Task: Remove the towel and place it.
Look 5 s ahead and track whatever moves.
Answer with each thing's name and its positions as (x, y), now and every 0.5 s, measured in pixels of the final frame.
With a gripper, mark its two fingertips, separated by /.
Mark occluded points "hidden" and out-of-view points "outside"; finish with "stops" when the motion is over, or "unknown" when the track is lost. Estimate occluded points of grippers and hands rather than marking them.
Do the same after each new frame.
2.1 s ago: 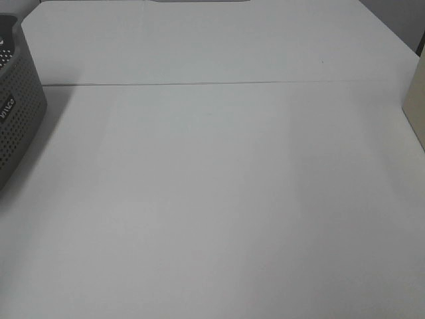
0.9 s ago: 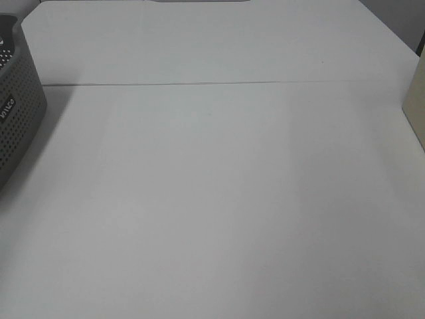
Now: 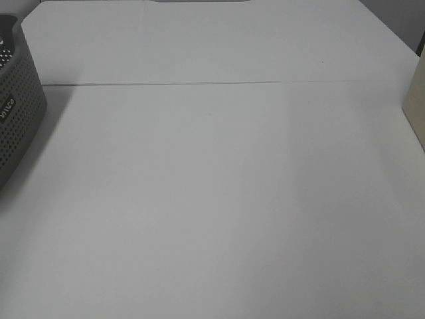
dark navy towel: hidden hidden hidden (41, 40) (60, 45) (72, 46) (71, 49) stops
right gripper: outside outside outside (398, 190)/(422, 179) (329, 123)/(354, 102) (229, 67)/(252, 36) (162, 89)/(177, 60) (114, 101)/(125, 74) (101, 92)/(118, 68) (99, 85)/(114, 69) (111, 77)/(115, 71)

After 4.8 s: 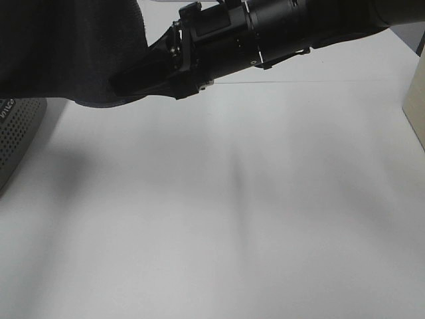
dark navy towel: (73, 50) (73, 50) (80, 37) (69, 31) (108, 55) (216, 60) (206, 68) (177, 57) (154, 56) (177, 51) (184, 53)
right gripper: (112, 85)/(117, 78) (110, 65)/(113, 61) (139, 35)/(142, 31) outside outside outside outside outside outside outside outside

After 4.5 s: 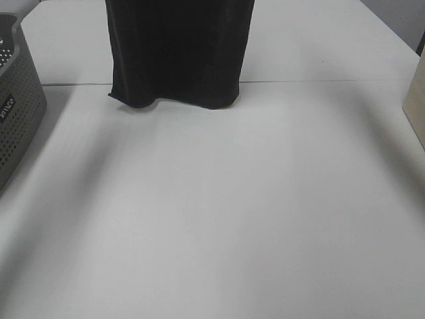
dark navy towel: (179, 50) (184, 54) (190, 57) (190, 59) (185, 60) (187, 82) (195, 127) (199, 183) (197, 219) (195, 226) (193, 231)

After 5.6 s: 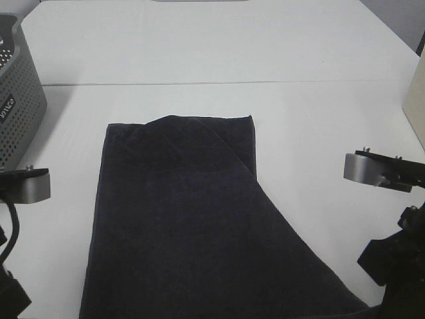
left gripper: outside outside outside outside outside outside outside outside (59, 123)/(105, 125) (78, 124)/(121, 125) (87, 120)/(123, 116)
right gripper: outside outside outside outside outside outside outside outside (322, 76)/(362, 91) (312, 83)/(347, 98) (292, 94)/(322, 109)

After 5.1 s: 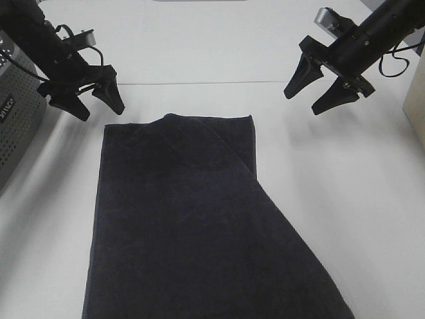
dark navy towel: (194, 233) (194, 233) (194, 233) (194, 233) (195, 233) (195, 234) (196, 234) (196, 233) (198, 228) (203, 217) (210, 208)
left gripper: (86, 119)/(121, 112) (87, 130)/(121, 124) (90, 133)/(123, 126) (92, 134)/(125, 126) (105, 136)/(136, 128) (119, 137)/(149, 130) (132, 139)/(154, 133) (137, 142)/(143, 139) (136, 133)/(141, 130) (139, 107)/(145, 103) (146, 89)/(151, 85)
right gripper: (287, 96)/(315, 112) (271, 98)/(296, 114) (257, 108)/(283, 122) (250, 115)/(277, 127) (241, 117)/(265, 128) (231, 118)/(252, 128) (226, 121)/(240, 128) (239, 123)/(243, 126) (260, 116)/(264, 119) (276, 92)/(280, 94) (280, 67)/(284, 69)

